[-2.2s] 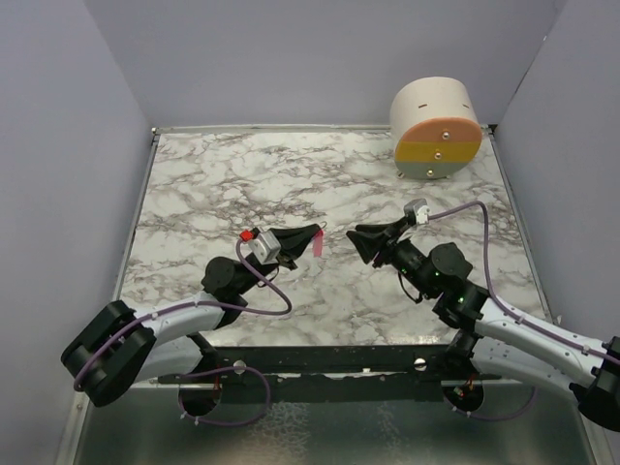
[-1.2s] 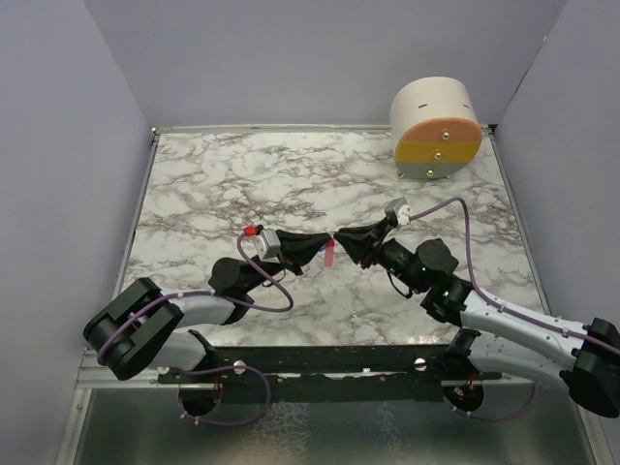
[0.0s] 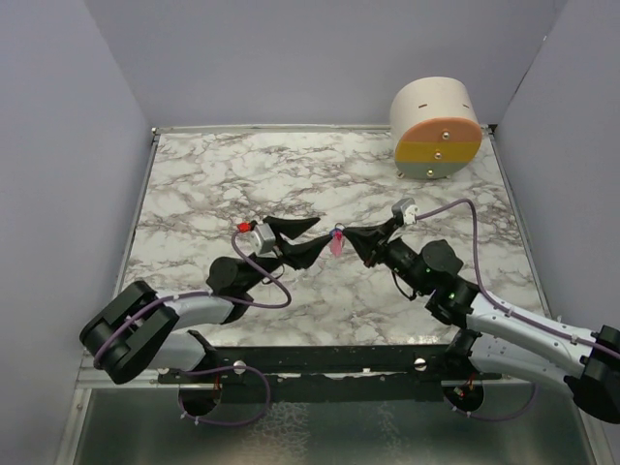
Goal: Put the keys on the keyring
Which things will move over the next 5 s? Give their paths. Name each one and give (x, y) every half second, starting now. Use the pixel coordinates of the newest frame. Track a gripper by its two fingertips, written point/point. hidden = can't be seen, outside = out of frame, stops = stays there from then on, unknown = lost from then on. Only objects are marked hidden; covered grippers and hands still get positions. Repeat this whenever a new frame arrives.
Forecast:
keyring with pink strap: (336, 243) (340, 242) (334, 242) (333, 243) (332, 243) (331, 241) (325, 233) (323, 226) (327, 231) (331, 237) (332, 247)
key with blue tag: (334, 232) (336, 229) (332, 230) (331, 232) (330, 235) (331, 231) (337, 227) (340, 234) (339, 236) (339, 239) (341, 249)
robot's left gripper: (321, 218)/(331, 234) (314, 217)/(331, 240) (325, 225)/(347, 256) (320, 222)/(346, 248) (321, 217)/(347, 243) (315, 211)/(344, 235) (309, 207)/(339, 230) (304, 206)/(335, 227) (303, 215)/(333, 236) (301, 221)/(330, 241) (313, 224)/(340, 248)

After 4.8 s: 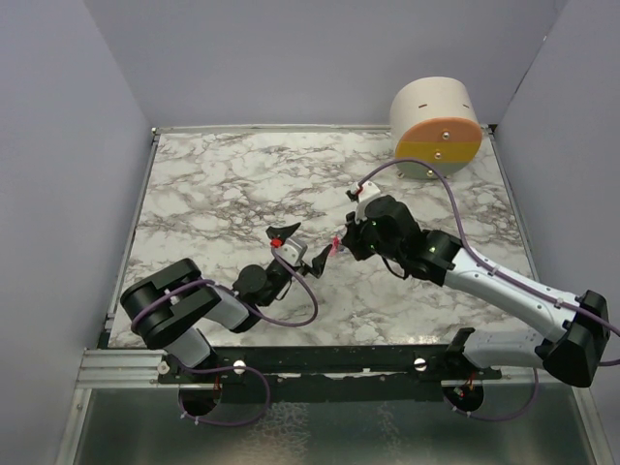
key with blue tag: (341, 248) (342, 250) (342, 251) (342, 252) (345, 258) (347, 263) (344, 258) (345, 255) (342, 251) stops
robot's left gripper: (303, 223)/(332, 244) (320, 226)/(345, 252) (319, 224)/(344, 250) (315, 219)/(341, 244) (310, 216)/(337, 240) (309, 219)/(335, 242) (317, 227)/(340, 255) (329, 227)/(349, 256) (324, 221)/(347, 248) (314, 215)/(339, 239) (313, 218)/(338, 242)
robot's right gripper: (343, 240)/(344, 240) (341, 240)/(342, 240) (340, 240)/(341, 239) (345, 246)/(346, 245) (348, 249)/(349, 248) (349, 252)/(350, 251) (346, 246)/(347, 245) stops

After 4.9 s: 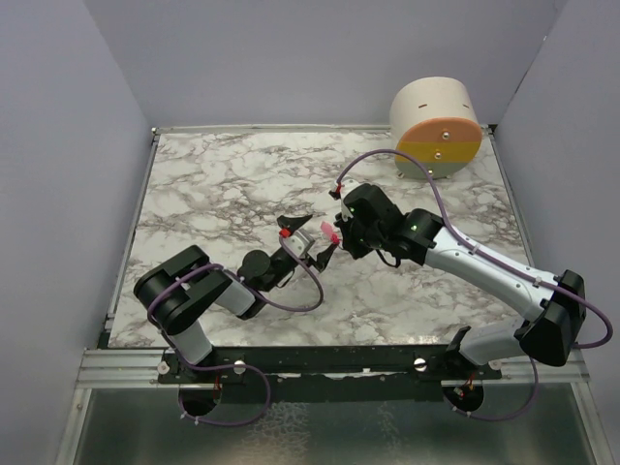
keyring with pink strap: (330, 232) (334, 243) (335, 245) (333, 240) (331, 236) (330, 234) (330, 232) (327, 233) stops
key with blue tag: (340, 246) (340, 250) (339, 251) (336, 248) (333, 245) (331, 243) (329, 240) (325, 240) stops
robot's left gripper: (314, 215)/(339, 240) (315, 224)/(339, 249) (325, 234)/(342, 260) (333, 245)/(340, 257) (331, 242)/(338, 252) (329, 236)/(336, 244) (332, 240)/(333, 241) (327, 241)/(328, 242) stops
robot's right gripper: (345, 245)/(346, 245) (345, 244)/(346, 243) (344, 242)/(345, 241) (341, 238)/(342, 238) (336, 234)/(337, 233) stops

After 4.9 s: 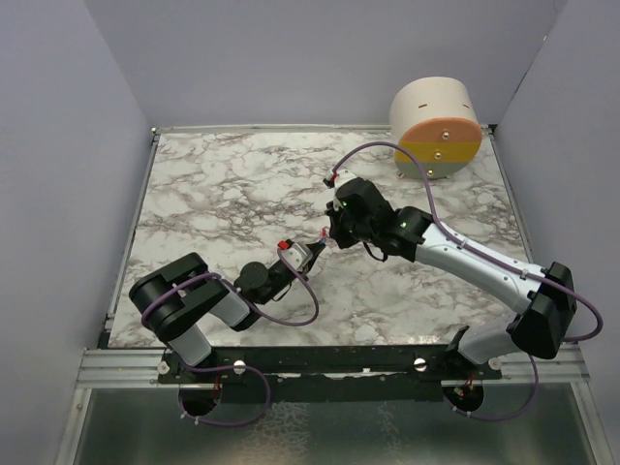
keyring with pink strap: (324, 233) (325, 232) (327, 228) (328, 218) (340, 213) (347, 223) (347, 231) (346, 237) (347, 241) (342, 248) (340, 252)
key with blue tag: (323, 240) (325, 240) (323, 224) (322, 208) (330, 203) (340, 209) (340, 218) (339, 224) (340, 228) (339, 233) (339, 235)
robot's left gripper: (325, 243)/(325, 244) (327, 242)/(328, 243) (326, 239)/(327, 240) (324, 209)/(325, 210) (331, 210)/(332, 211) (338, 214)/(339, 215) (335, 226)/(335, 227) (334, 231)/(335, 232) (337, 233)/(337, 234) (337, 237)/(337, 238) (337, 239)/(336, 240)
robot's right gripper: (332, 233)/(332, 232) (330, 232)/(331, 232) (327, 230)/(328, 230) (337, 214)/(346, 211) (354, 221)/(363, 218) (363, 229)/(370, 226) (368, 227)/(376, 224) (355, 230)/(362, 227) (345, 225)/(352, 221) (341, 227)/(347, 223) (340, 228)/(343, 226)

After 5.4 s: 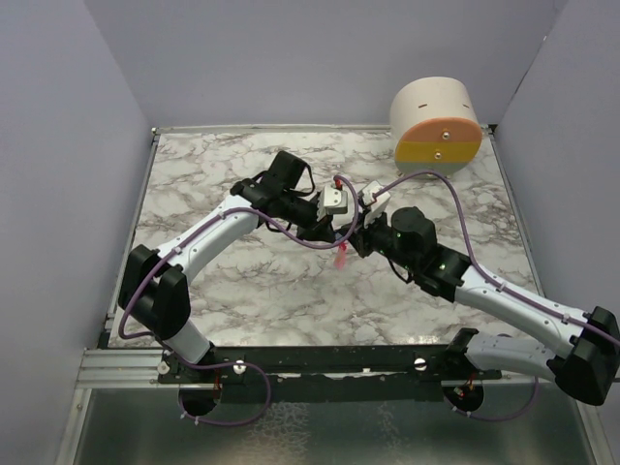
keyring with pink strap: (341, 254) (343, 245) (337, 235) (329, 227) (328, 231) (331, 226) (335, 225) (344, 231) (354, 237) (363, 245) (366, 249)
key with blue tag: (338, 235) (340, 230) (335, 218) (328, 211) (326, 215) (327, 209) (329, 207) hidden hidden hidden (361, 232)
robot's left gripper: (336, 239)/(336, 240) (337, 235)/(337, 235) (332, 221)/(332, 221) (323, 217)/(323, 218) (317, 221)/(318, 221) (317, 217)/(318, 217) (320, 214)/(320, 215) (321, 213)/(321, 214) (326, 217)/(326, 218) (355, 234)/(355, 235) (355, 241)/(355, 242)
robot's right gripper: (341, 227)/(342, 226) (344, 223)/(345, 222) (358, 216)/(364, 214) (358, 221)/(364, 219) (352, 225)/(357, 223) (344, 228)/(349, 225) (344, 228)/(349, 225) (344, 229)/(349, 226) (354, 226)/(359, 223) (367, 222)/(373, 219) (368, 230)/(374, 228)

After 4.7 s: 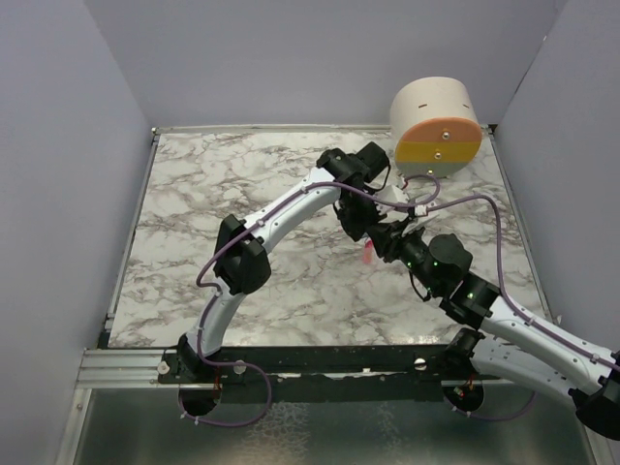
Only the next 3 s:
keyring with pink strap: (368, 251) (364, 248) (354, 243) (348, 241) (343, 238) stops
key with blue tag: hidden (361, 232) (344, 224) (327, 224) (310, 225) (311, 222) (312, 219)
robot's left gripper: (357, 240)/(357, 240) (352, 238)/(352, 238) (336, 229)/(336, 229) (324, 224)/(324, 224) (299, 211)/(314, 227) (271, 177)/(299, 193) (260, 196)/(292, 200)
robot's right gripper: (367, 226)/(373, 223) (369, 231)/(375, 229) (368, 232)/(374, 229) (367, 232)/(373, 230) (367, 233)/(373, 230) (367, 234)/(373, 231) (371, 238)/(394, 236)

